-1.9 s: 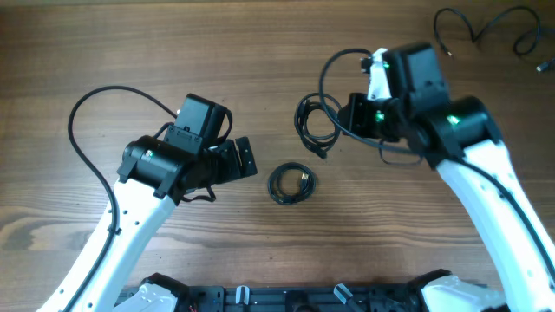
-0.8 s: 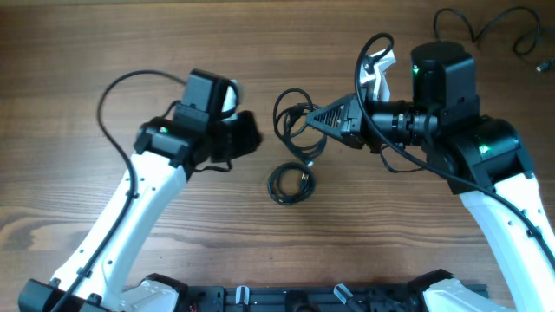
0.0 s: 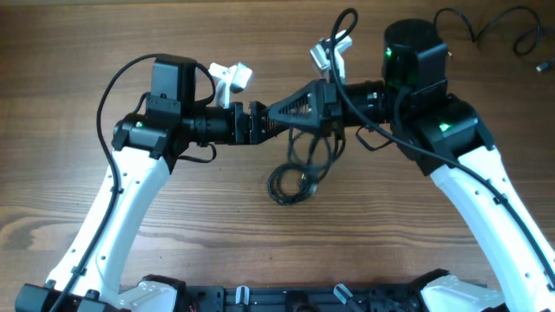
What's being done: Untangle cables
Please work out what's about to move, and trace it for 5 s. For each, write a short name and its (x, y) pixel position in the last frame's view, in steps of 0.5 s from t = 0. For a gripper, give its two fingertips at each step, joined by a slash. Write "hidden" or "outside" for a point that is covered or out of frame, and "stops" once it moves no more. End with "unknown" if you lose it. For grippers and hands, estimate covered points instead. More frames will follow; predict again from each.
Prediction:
long black cable: (313, 149) (298, 173) (289, 191) (276, 147) (246, 143) (248, 140) (254, 144) (257, 146) (257, 145) (247, 131) (230, 108)
robot's left gripper: (270, 126)/(289, 124) (224, 149)/(250, 137) (202, 162)/(239, 141) (223, 161)/(253, 147) (221, 157)/(230, 153) (182, 161)/(207, 149) (201, 152)/(223, 139) (211, 154)/(230, 145) (216, 159)/(234, 154) (213, 130)/(214, 130) (171, 102)/(172, 102)
robot's right gripper: (270, 115)/(271, 115) (324, 112)/(344, 121) (295, 168)/(314, 157) (302, 121)/(302, 121) (288, 118)/(289, 118) (345, 105)/(346, 105) (324, 104)/(324, 104) (298, 105)/(298, 105) (297, 104)/(298, 104) (335, 101)/(336, 102) (282, 120)/(316, 116)

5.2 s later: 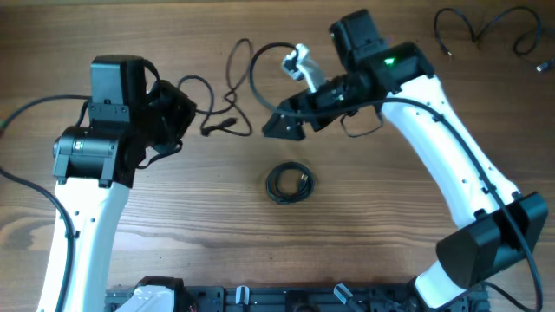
long black cable: (223, 99) (241, 101) (254, 109) (281, 104) (361, 102) (451, 112) (462, 117) (456, 124) (460, 110) (477, 99) (474, 116)
robot's left gripper: (191, 106)/(191, 106) (208, 112)/(208, 112) (118, 139)/(118, 139) (101, 150)/(103, 145) (120, 157)/(147, 118) (122, 161)/(151, 122) stops
robot's right gripper: (265, 132)/(288, 117) (286, 116)/(287, 116) (354, 88)/(354, 88) (414, 88)/(414, 89) (448, 89)/(448, 90) outside outside (444, 87)/(471, 118) (433, 95)/(433, 95) (453, 61)/(475, 85) outside

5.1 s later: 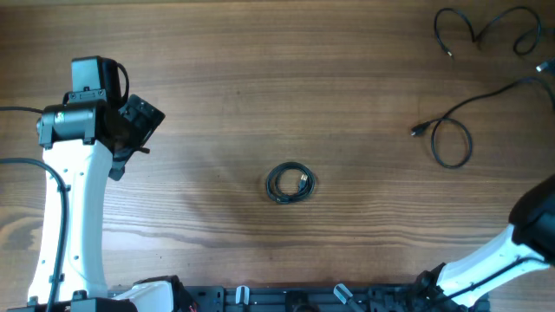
long black cable: (473, 121) (473, 121) (473, 121) (473, 121) (473, 121) (473, 121) (473, 112) (473, 90) stops
robot's right gripper: outside (528, 97)/outside (525, 104)/(529, 107) (415, 119)/(446, 143) (408, 134)/(413, 136) (424, 120)/(459, 130) (427, 136)/(430, 137) (427, 85)/(428, 86) (503, 73)/(541, 98) outside outside

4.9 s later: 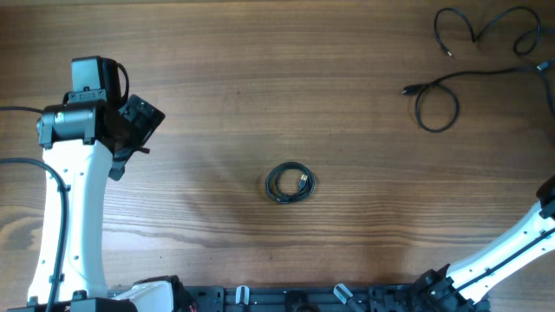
thin black USB cable: (290, 183) (290, 183) (290, 183) (290, 183) (290, 183) (290, 183) (290, 183) (290, 183) (290, 183) (292, 182) (258, 165)
robot's left gripper: (122, 161)/(151, 122) (122, 161)/(151, 122) (122, 161)/(151, 122) (122, 159)/(151, 121) (122, 159)/(151, 121) (122, 159)/(151, 121) (144, 161)/(175, 126) (172, 167)/(210, 143) (172, 168)/(211, 144) (175, 167)/(214, 144) (218, 164)/(252, 152)
robot's right gripper: outside outside (339, 114)/(374, 120) (273, 176)/(311, 174) (281, 202)/(320, 192) (279, 197)/(317, 187) (276, 179)/(313, 168) (308, 165)/(334, 164) (306, 185)/(316, 186) (312, 185)/(313, 185) (280, 163)/(280, 163)

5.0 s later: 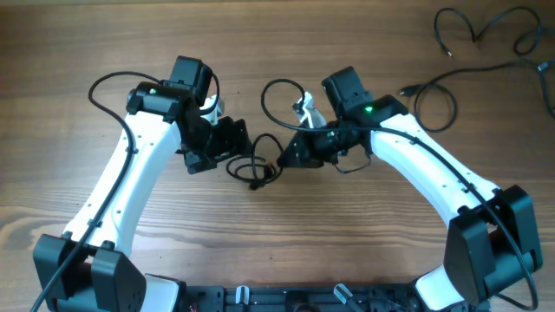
thin black USB cable: (258, 165) (254, 159) (264, 163) (251, 161) (243, 160) (234, 159) (235, 159) (250, 161) (255, 161) (288, 153) (343, 144)
robot's left gripper: (218, 164)/(252, 152) (233, 165)/(240, 161) (215, 166)/(234, 158) (229, 164)/(233, 162) (220, 163)/(221, 162) (217, 161)/(217, 161) (199, 152)/(199, 151) (205, 156)/(205, 156) (203, 155)/(203, 155) (204, 167)/(205, 167) (214, 169)/(240, 152)
robot's right gripper: (280, 163)/(280, 163) (271, 155)/(272, 155) (286, 161)/(286, 161) (274, 159)/(274, 159) (299, 163)/(300, 163) (318, 163)/(319, 163) (278, 147)/(312, 155) (291, 157)/(314, 162) (302, 178)/(302, 178) (357, 146)/(357, 147) (362, 131)/(363, 131)

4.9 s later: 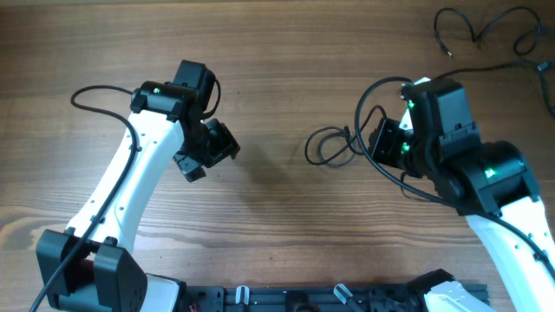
thin black USB cable: (343, 142) (340, 149) (336, 156) (297, 168) (259, 181) (243, 184) (243, 183) (250, 172) (280, 129) (294, 99) (302, 93)
robot's left gripper: (206, 173)/(233, 156) (208, 161)/(233, 144) (207, 161)/(232, 143) (207, 160)/(233, 141) (190, 161)/(225, 134) (185, 160)/(221, 133) (185, 159)/(222, 133) (186, 157)/(222, 131) (202, 158)/(237, 131) (237, 151)/(267, 121) (256, 133)/(282, 106)
robot's right gripper: (372, 137)/(372, 137) (372, 160)/(373, 160) (384, 149)/(385, 149) (306, 139)/(307, 139) (265, 190)/(266, 189) (281, 178)/(281, 178) (280, 176)/(280, 176) (269, 172)/(270, 172) (298, 112)/(298, 112) (309, 70)/(309, 70) (311, 52)/(311, 53)

